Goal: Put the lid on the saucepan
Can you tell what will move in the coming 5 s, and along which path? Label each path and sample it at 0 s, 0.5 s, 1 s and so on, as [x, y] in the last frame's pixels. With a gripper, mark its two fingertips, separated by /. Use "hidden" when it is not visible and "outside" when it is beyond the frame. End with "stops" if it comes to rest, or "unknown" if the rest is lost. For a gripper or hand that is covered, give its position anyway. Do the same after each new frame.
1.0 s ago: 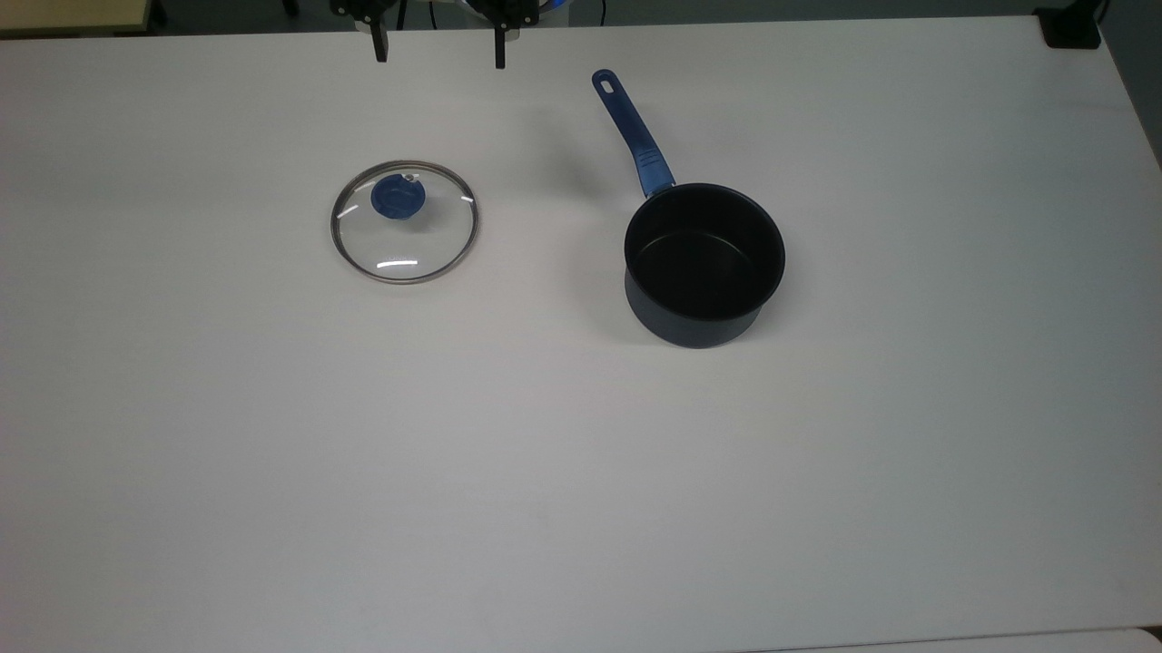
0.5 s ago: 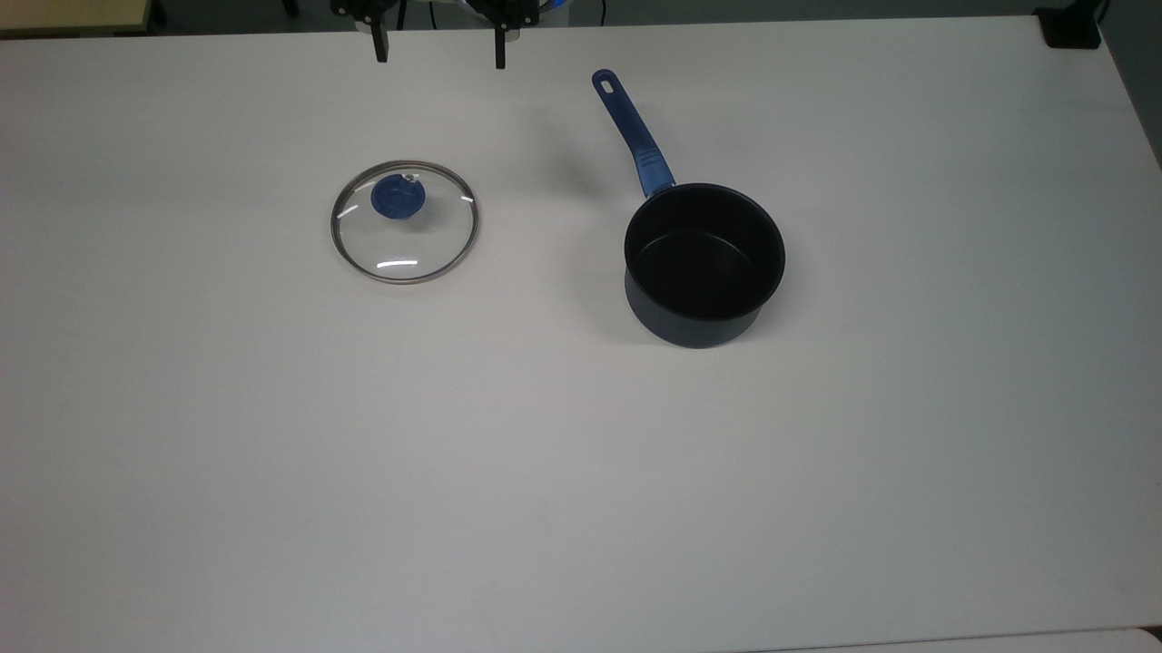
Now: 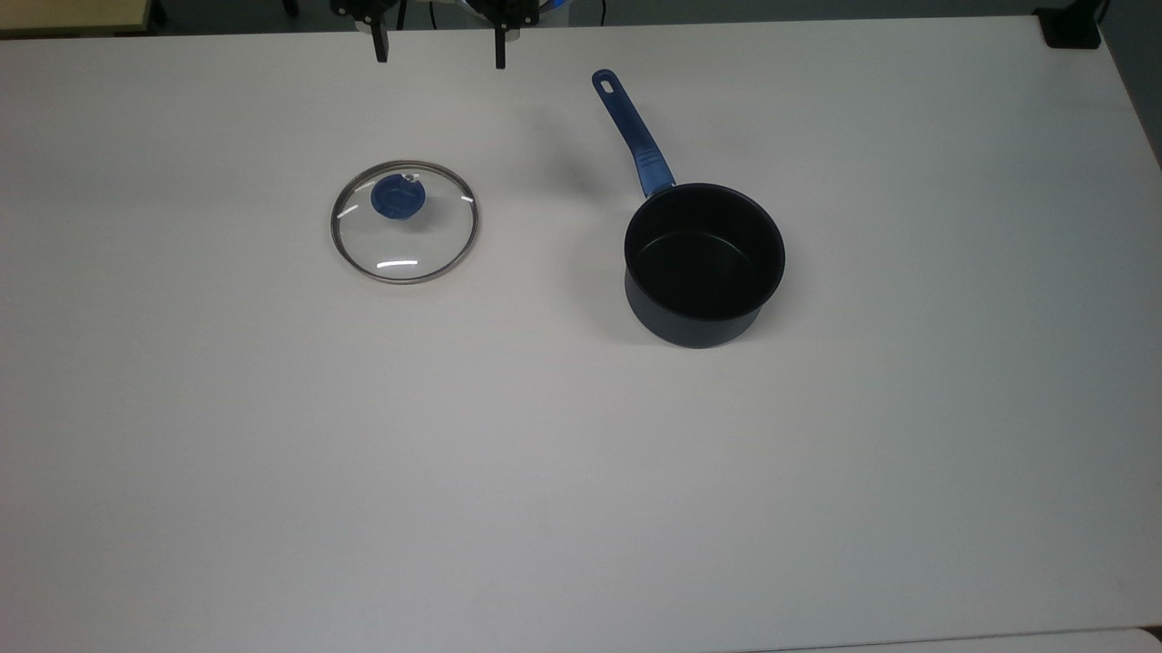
glass lid with blue knob: [405, 219] [405, 219] [405, 219] [405, 219] [405, 219] [405, 219] [405, 220] [417, 221] [437, 209] [562, 179] [713, 220]
gripper: [388, 58]/[494, 62] [388, 59]/[494, 64] [355, 42]/[458, 32] [286, 71]/[377, 51] [278, 139]/[363, 142] [342, 190]/[415, 210] [368, 201]/[439, 220] [389, 209]/[441, 222] [404, 202]/[458, 213] [533, 152]/[597, 158] [696, 194]/[758, 200]

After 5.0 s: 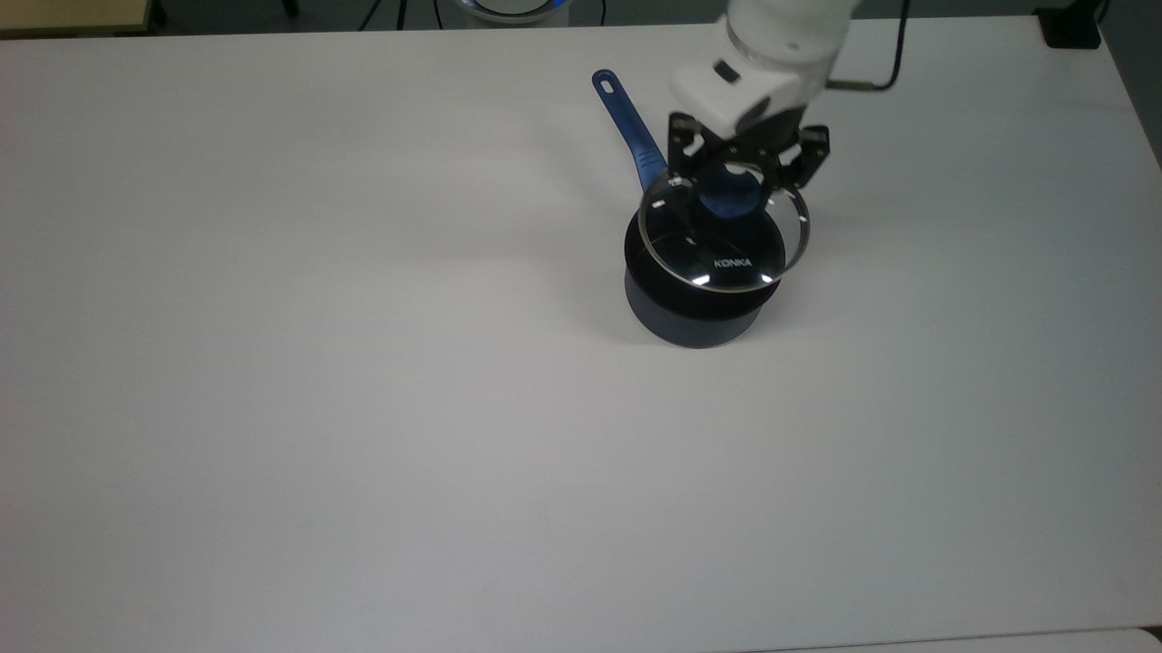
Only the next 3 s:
glass lid with blue knob: [724, 223] [733, 244] [730, 250] [710, 256] stops
gripper: [699, 198]/[761, 203] [711, 225]/[769, 231] [708, 227]/[766, 234] [683, 234]/[746, 244] [641, 182]/[730, 202] [466, 11]/[570, 31] [379, 16]/[483, 29]

